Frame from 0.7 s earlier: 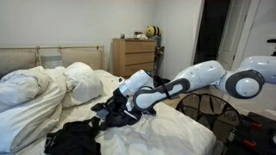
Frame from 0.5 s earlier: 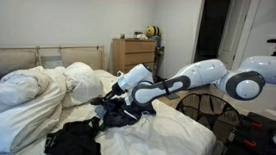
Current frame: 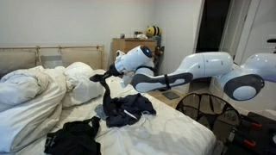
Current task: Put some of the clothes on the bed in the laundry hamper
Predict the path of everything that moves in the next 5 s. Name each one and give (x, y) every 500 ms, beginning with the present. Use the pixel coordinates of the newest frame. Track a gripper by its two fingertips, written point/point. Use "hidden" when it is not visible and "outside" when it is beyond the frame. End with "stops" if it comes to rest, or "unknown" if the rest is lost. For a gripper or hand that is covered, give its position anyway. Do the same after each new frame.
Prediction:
dark sock: (105, 92) (114, 87) (126, 83) (133, 79) (133, 76) (130, 76) (129, 77) (133, 70) (141, 56) (153, 46) (165, 37)
gripper: (101, 78)/(101, 78) (109, 66)/(108, 66) (124, 71)/(124, 71) (132, 62)/(132, 63) (132, 57)/(131, 57) (128, 59)/(127, 59) (127, 60)/(127, 60) (129, 55)/(128, 55) (141, 38)/(140, 37) (156, 32)/(155, 32) (165, 21)/(165, 20)

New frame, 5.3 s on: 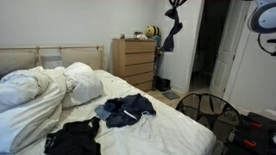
dark sock: (172, 29) (191, 21) (215, 20) (219, 17) (223, 14) (213, 13) (213, 13) (210, 10) (208, 26) (195, 108) hidden
gripper: (173, 12)/(173, 12) outside outside outside outside outside outside outside outside outside outside

